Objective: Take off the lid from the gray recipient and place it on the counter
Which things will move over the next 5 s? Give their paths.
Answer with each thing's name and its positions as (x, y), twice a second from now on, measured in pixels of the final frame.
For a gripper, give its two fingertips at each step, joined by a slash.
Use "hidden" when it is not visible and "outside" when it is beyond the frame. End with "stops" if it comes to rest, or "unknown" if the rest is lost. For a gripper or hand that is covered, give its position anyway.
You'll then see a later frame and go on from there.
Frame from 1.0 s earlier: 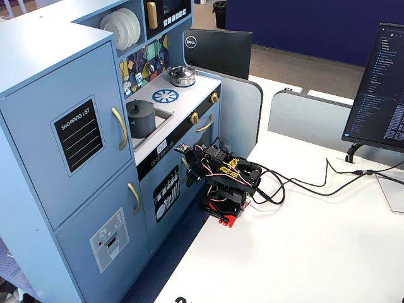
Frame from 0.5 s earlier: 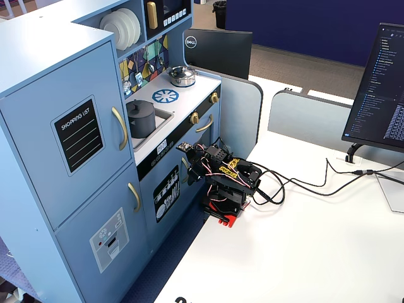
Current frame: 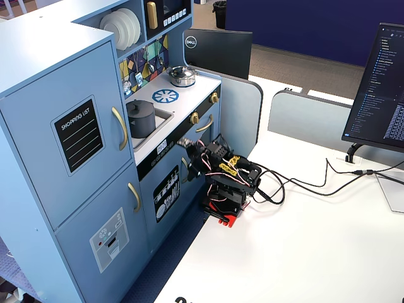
gray pot lid: (140, 109) (140, 109) (140, 109) (140, 109) (140, 109) (140, 109) (140, 109) (142, 100) (155, 92) (176, 90) (178, 96)
black robot gripper: (188, 182)/(189, 180) (162, 116)/(167, 110) (148, 112)/(157, 105) (141, 112)/(150, 104) (135, 112)/(144, 103) (132, 111)/(141, 104) (132, 110)/(137, 106) (136, 100)/(139, 97) (150, 90)/(153, 88) (171, 88)/(174, 86) (174, 95)/(177, 93)

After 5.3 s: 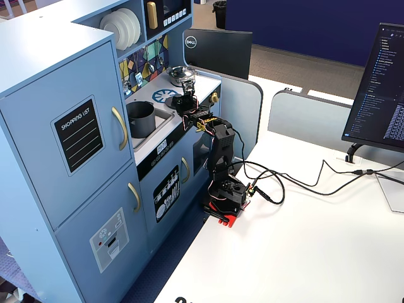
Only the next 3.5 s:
black robot gripper: (173, 100)/(176, 98) (169, 100)/(177, 97) (167, 99)/(178, 97) (169, 94)/(181, 91) (172, 114)/(183, 109) (180, 168)/(183, 163) (186, 185)/(187, 183) (187, 187)/(189, 185)

